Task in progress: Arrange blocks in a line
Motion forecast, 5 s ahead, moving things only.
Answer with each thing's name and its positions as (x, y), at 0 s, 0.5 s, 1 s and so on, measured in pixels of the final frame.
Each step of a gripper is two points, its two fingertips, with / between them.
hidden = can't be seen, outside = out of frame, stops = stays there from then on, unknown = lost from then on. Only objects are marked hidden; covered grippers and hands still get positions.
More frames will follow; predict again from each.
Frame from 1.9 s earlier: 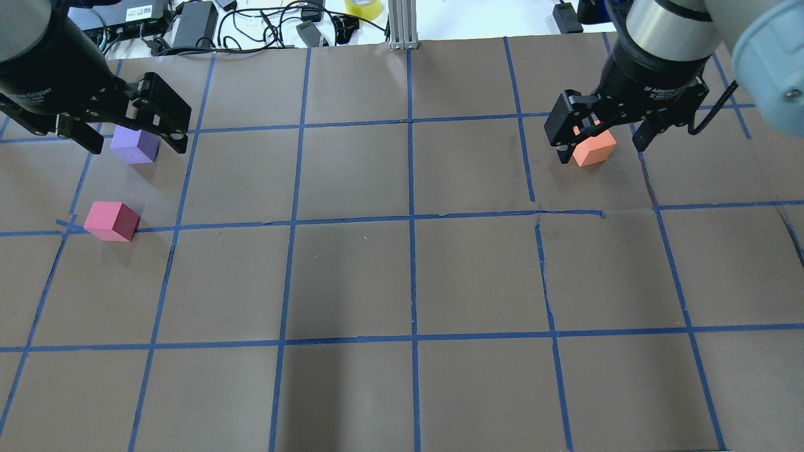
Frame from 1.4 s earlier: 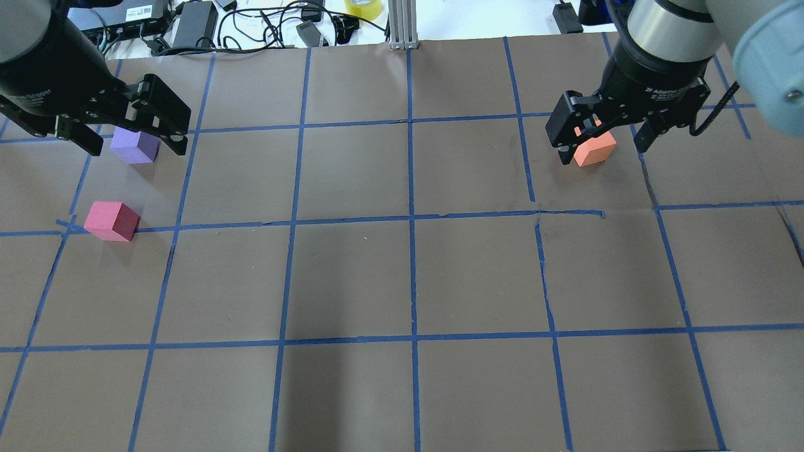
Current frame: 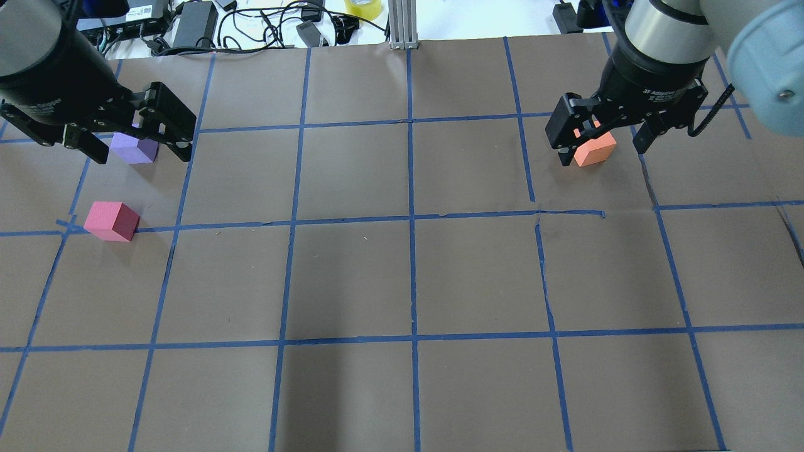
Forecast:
orange block: (592, 144) (592, 144) (592, 144) (592, 144) (592, 144) (592, 144) (592, 144) (592, 144) (592, 143) (593, 130) (520, 140)
robot's right gripper: (565, 160)/(634, 149) (578, 159)/(647, 144) (602, 148)/(665, 135) (593, 123)/(646, 106) (578, 122)/(621, 103) (585, 135)/(625, 117) (579, 140)/(616, 124) (574, 145)/(610, 129) (579, 146)/(610, 134) (581, 129)/(605, 121) (497, 132)/(523, 130)

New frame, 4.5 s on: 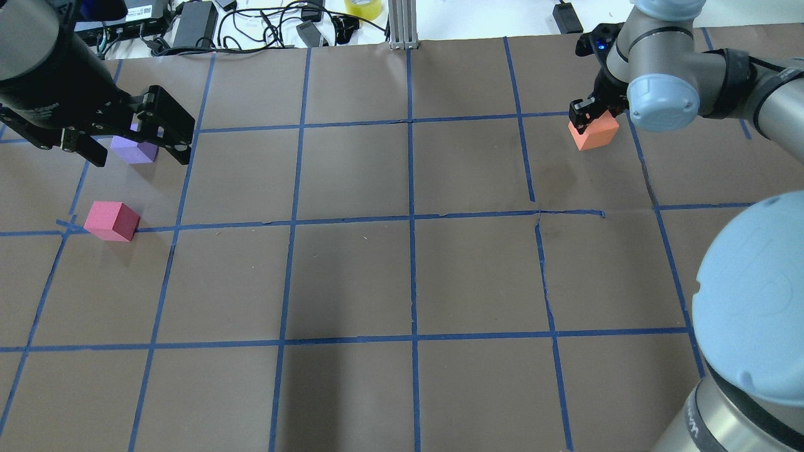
orange block: (593, 129) (518, 140) (443, 150) (386, 157) (377, 151) stops
robot's left gripper: (109, 160)/(185, 157) (109, 161)/(186, 157) (109, 161)/(185, 158) (107, 161)/(184, 158) (105, 166)/(183, 164) (105, 175)/(182, 173) (101, 176)/(179, 174) (108, 179)/(185, 177) (116, 177)/(191, 175) (159, 161)/(225, 157) (260, 124)/(315, 121)
robot's right gripper: (580, 129)/(604, 121) (495, 133)/(521, 130) (413, 145)/(439, 145) (374, 155)/(399, 156) (366, 150)/(390, 150) (356, 139)/(396, 140) (370, 115)/(418, 116) (446, 116)/(503, 114) (498, 156)/(558, 153) (507, 161)/(566, 156) (525, 143)/(589, 134)

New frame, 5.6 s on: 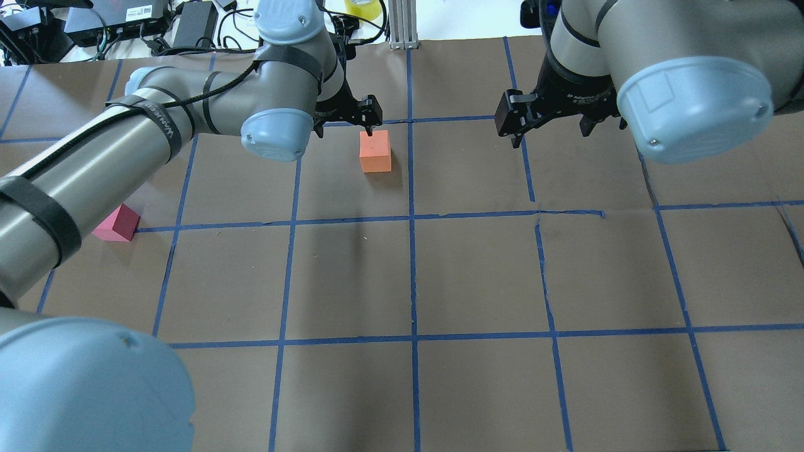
orange block: (376, 151) (376, 151) (371, 150) (319, 147) (267, 143) (210, 141) (121, 159) (97, 169) (104, 169) (114, 172) (124, 175)
robot's left gripper: (325, 133)/(370, 130) (346, 144)/(388, 139) (354, 150)/(393, 145) (356, 138)/(378, 135) (292, 132)/(315, 128) (201, 138)/(226, 134) (109, 157)/(134, 153) (81, 170)/(104, 167) (100, 165)/(121, 161) (112, 170)/(132, 167) (119, 175)/(138, 172)
robot's right gripper: (517, 141)/(580, 131) (519, 142)/(583, 131) (520, 149)/(584, 138) (538, 145)/(602, 133) (545, 140)/(610, 129) stops

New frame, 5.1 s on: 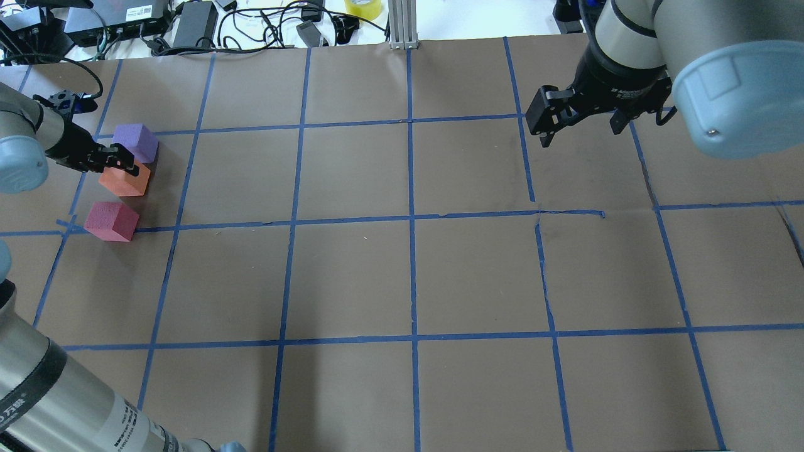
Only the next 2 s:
robot's left gripper: (120, 175)/(139, 173) (110, 172)/(138, 169) (69, 176)/(111, 169) (102, 164)/(158, 152) (181, 135)/(245, 124)

